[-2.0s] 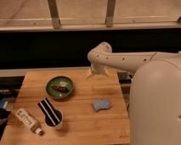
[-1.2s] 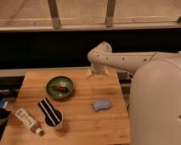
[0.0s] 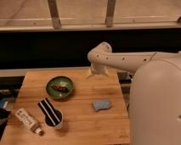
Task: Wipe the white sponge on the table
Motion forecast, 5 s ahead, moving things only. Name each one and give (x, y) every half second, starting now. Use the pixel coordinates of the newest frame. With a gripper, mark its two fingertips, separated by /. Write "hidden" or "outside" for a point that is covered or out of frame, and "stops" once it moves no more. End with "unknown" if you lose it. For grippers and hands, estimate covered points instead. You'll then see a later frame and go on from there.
blue sponge: (102, 105) (102, 105) (102, 105) (102, 105) (102, 105) (102, 105) (102, 105) (102, 105) (102, 105) (101, 105) (96, 101)
robot's right gripper: (88, 78)/(105, 76) (87, 77)/(104, 75) (94, 85)/(111, 84) (99, 91)/(117, 92) (98, 91)/(116, 92) (98, 97)/(115, 97) (98, 101)/(115, 102) (95, 103)/(113, 103) (97, 104)/(110, 104) (102, 104)/(105, 104) (102, 101)/(103, 101)

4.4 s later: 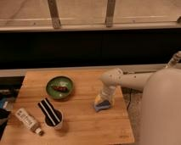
blue sponge: (102, 106) (97, 102) (91, 98) (93, 92) (102, 91) (108, 97) (101, 105) (92, 101) (92, 96) (102, 94) (102, 99)
robot's right gripper: (101, 105)/(106, 105) (102, 101)/(104, 101) (96, 97)/(97, 97) (96, 89)/(97, 89) (108, 89)/(109, 89) (115, 97)/(116, 98) (107, 105)/(108, 105) (95, 101)/(96, 101) (96, 93)/(97, 92) (108, 93)/(109, 93) (112, 98)/(113, 98)

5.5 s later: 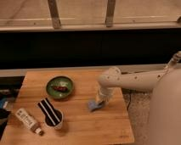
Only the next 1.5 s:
blue sponge: (96, 105) (89, 100) (94, 93) (100, 94)
robot's right gripper: (102, 103)/(103, 102) (91, 98)/(98, 97) (91, 91)/(107, 91) (98, 92)/(115, 93)

